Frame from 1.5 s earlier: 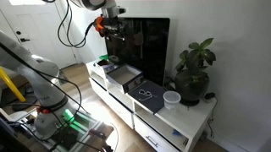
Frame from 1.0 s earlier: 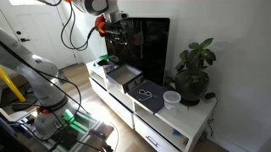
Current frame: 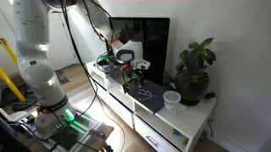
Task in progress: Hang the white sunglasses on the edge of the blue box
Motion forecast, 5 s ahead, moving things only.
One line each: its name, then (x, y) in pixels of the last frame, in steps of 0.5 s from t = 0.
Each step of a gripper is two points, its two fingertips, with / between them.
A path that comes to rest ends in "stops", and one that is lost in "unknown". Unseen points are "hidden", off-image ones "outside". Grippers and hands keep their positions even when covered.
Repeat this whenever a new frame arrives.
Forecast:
white sunglasses: (145, 95) (145, 95) (145, 95) (145, 95) (146, 95) (147, 94) (146, 93) (137, 89) (126, 82) (121, 79) (117, 79)
gripper: (141, 89)/(137, 83) (141, 91)/(138, 85) (143, 92)/(140, 86) (143, 92)/(141, 88) (142, 90)/(141, 89) (142, 91)/(142, 90) (141, 91)/(141, 90) (133, 86)/(132, 86) (121, 81)/(121, 81) (117, 79)/(116, 79) (113, 80)/(113, 79)

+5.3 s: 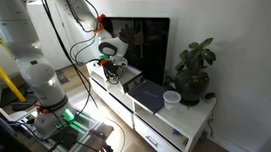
white sunglasses: (114, 79) (115, 80) (116, 80) (119, 82) (122, 84) (125, 87) (126, 88) (127, 88) (127, 89) (126, 89) (124, 87)
gripper: (109, 79)/(109, 79) (106, 78)/(105, 77) (106, 76)/(105, 76) (105, 81)/(104, 81) (107, 84)/(107, 83) (111, 86)/(110, 86) (112, 87)/(111, 87) (114, 87)/(113, 87) (117, 89)/(112, 87) (119, 89)/(110, 86) (118, 88)/(110, 84)

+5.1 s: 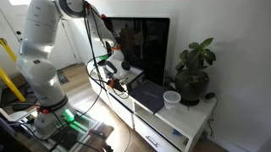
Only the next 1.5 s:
white sunglasses: (124, 87) (121, 82) (116, 82) (115, 82)
gripper: (118, 88)/(109, 84) (120, 84)/(111, 81) (115, 85)/(107, 82) (117, 78)/(108, 76)

